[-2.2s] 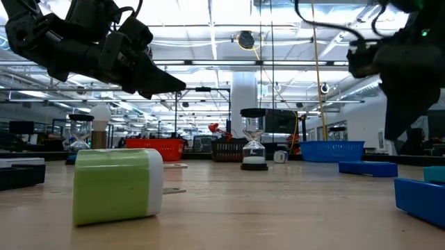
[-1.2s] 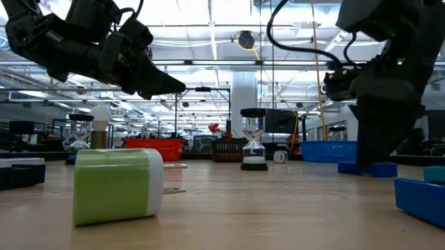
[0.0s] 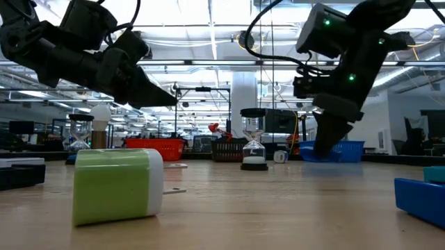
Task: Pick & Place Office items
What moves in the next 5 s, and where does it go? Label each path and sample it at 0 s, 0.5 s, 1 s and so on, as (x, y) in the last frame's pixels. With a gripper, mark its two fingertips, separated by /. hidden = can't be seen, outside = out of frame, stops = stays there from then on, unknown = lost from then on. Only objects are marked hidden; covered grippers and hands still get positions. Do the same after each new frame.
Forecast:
blue stapler: (321, 155) (318, 165) (318, 165) (280, 128) hidden hidden hidden hidden hidden hidden hidden
robot's right gripper: (314, 159)/(318, 157) (316, 163)/(323, 161) (318, 170)/(322, 168) (272, 132)/(277, 132) (230, 133)/(234, 132) (229, 147)/(234, 146) (227, 129)/(233, 128) (236, 90)/(237, 91) (266, 78)/(266, 78) (275, 81)/(275, 81) (272, 86)/(273, 90)

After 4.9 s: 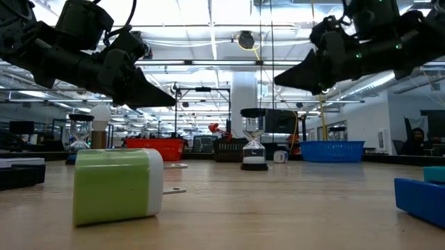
hourglass with black caps: (254, 140) (254, 140) (264, 153) (265, 154) (263, 149) (249, 121) (235, 93) (225, 34) (228, 10) (227, 9) (228, 16)
robot's left gripper: (176, 102)/(176, 101) (176, 102)/(176, 102) (175, 103)/(175, 103) (176, 102)/(175, 102) (176, 103)/(175, 102) (175, 104)/(175, 104) (185, 69)/(185, 65) (197, 41)/(194, 18) (224, 10)/outside outside outside
robot's right gripper: (274, 80)/(274, 82) (254, 102)/(257, 106) (249, 113)/(249, 117) (265, 126)/(278, 131) (263, 157)/(277, 158) (273, 162)/(279, 160) (232, 108)/(239, 113) (224, 37)/(226, 50) (224, 4)/(222, 18) (223, 7)/(221, 22) (222, 37)/(225, 51)

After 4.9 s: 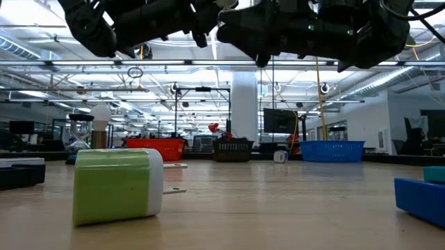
hourglass with black caps: (227, 8) (231, 44) (260, 100) (270, 130) (270, 135) (272, 138) stops
robot's left gripper: outside (241, 39)/(241, 30) (276, 99)/(280, 96) (278, 122)/(283, 121) (284, 131)/(289, 130) (279, 141)/(288, 141) (274, 139)/(282, 140) (245, 153)/(247, 158) (204, 184)/(202, 186) (189, 147)/(189, 147) (189, 134)/(189, 134)
robot's right gripper: (220, 23)/(220, 38) (264, 69)/(271, 75) (304, 66)/(305, 68) (305, 66)/(305, 66) (304, 63)/(304, 63) (304, 63)/(304, 63) (304, 65)/(304, 65) (304, 65)/(304, 65) (304, 63)/(304, 63) (298, 66)/(298, 66) (290, 75)/(291, 76)

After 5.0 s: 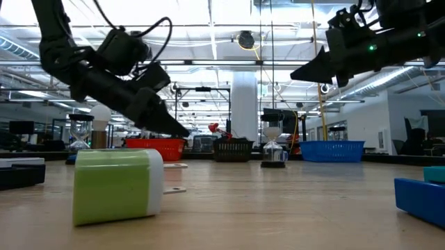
hourglass with black caps: (273, 141) (273, 141) (273, 141) (273, 141) (273, 141) (273, 141) (273, 139) (274, 134) (296, 116) (312, 117) (317, 134)
robot's right gripper: (290, 75)/(291, 76) (278, 80)/(279, 80) (256, 102)/(257, 103) (252, 109)/(256, 110) (259, 95)/(267, 98) (267, 100)/(275, 105) (269, 130)/(272, 131) (265, 142)/(267, 141) (292, 103)/(298, 103) (307, 120)/(313, 119) (310, 134)/(316, 133)

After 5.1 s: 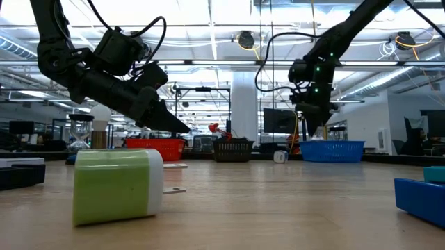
robot's left gripper: (189, 130)/(189, 130) (189, 130)/(189, 130) (189, 130)/(189, 130) (189, 130)/(189, 130) (189, 130)/(189, 130) (189, 130)/(189, 130) (189, 130)/(189, 130) (190, 129)/(190, 129) (191, 129)/(191, 128) (197, 118)/(197, 118) (189, 110)/(189, 110)
robot's right gripper: (310, 136)/(316, 134) (312, 140)/(316, 138) (312, 142)/(316, 139) (313, 141)/(318, 138) (312, 141)/(319, 135) (313, 141)/(319, 136) (305, 118)/(311, 114) (284, 99)/(284, 99) (274, 77)/(274, 77) stops

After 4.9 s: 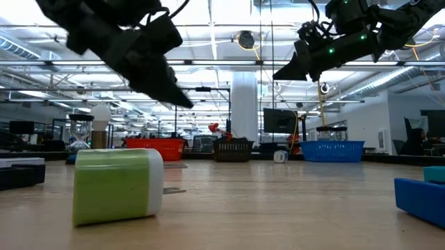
green and white USB charger: (120, 187) (120, 187) (118, 185) (115, 181) (113, 178) (129, 137) (147, 131) (155, 148) (150, 155) (147, 158) (159, 140)
robot's left gripper: (192, 107)/(192, 107) (197, 108)/(197, 108) (165, 103)/(159, 96) (155, 117)/(120, 98) (159, 162)/(144, 167) (139, 152)/(129, 159) (166, 161)/(160, 169) (162, 155)/(159, 159) (159, 143)/(155, 147) (151, 150)/(143, 157) (154, 161)/(150, 164)
robot's right gripper: (273, 76)/(273, 76) (273, 73)/(273, 73) (274, 64)/(274, 64) (277, 66)/(277, 66) stops

